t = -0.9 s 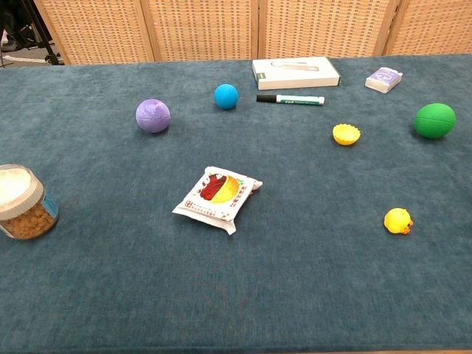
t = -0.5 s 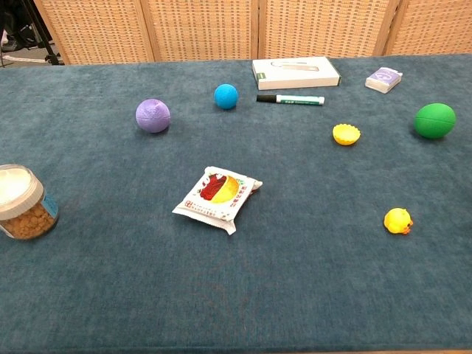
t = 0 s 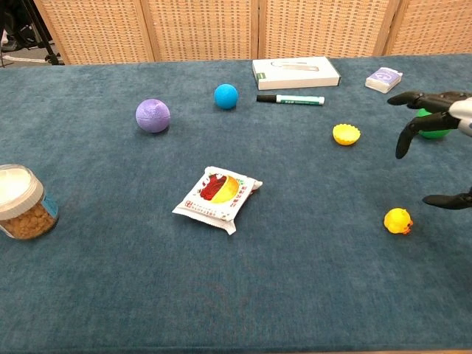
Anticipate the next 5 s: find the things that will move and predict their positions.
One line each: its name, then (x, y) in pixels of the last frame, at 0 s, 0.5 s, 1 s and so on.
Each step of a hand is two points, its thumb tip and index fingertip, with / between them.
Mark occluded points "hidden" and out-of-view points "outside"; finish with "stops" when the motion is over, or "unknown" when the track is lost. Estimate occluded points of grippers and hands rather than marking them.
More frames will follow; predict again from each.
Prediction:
yellow toy duck: (398, 221) (398, 221) (398, 221) (398, 220) (391, 203) (370, 136) (355, 114) (343, 123) (345, 125) (346, 128) (347, 131)
robot hand: (425, 200)/(399, 156) (403, 222)/(387, 190) (405, 232)/(389, 201) (402, 234)/(389, 206) (394, 213)/(385, 191) (372, 145)/(366, 124) (355, 121)/(352, 103) (342, 129)/(340, 113) (344, 130)/(341, 115) (345, 122)/(339, 109) (396, 111)/(380, 59)

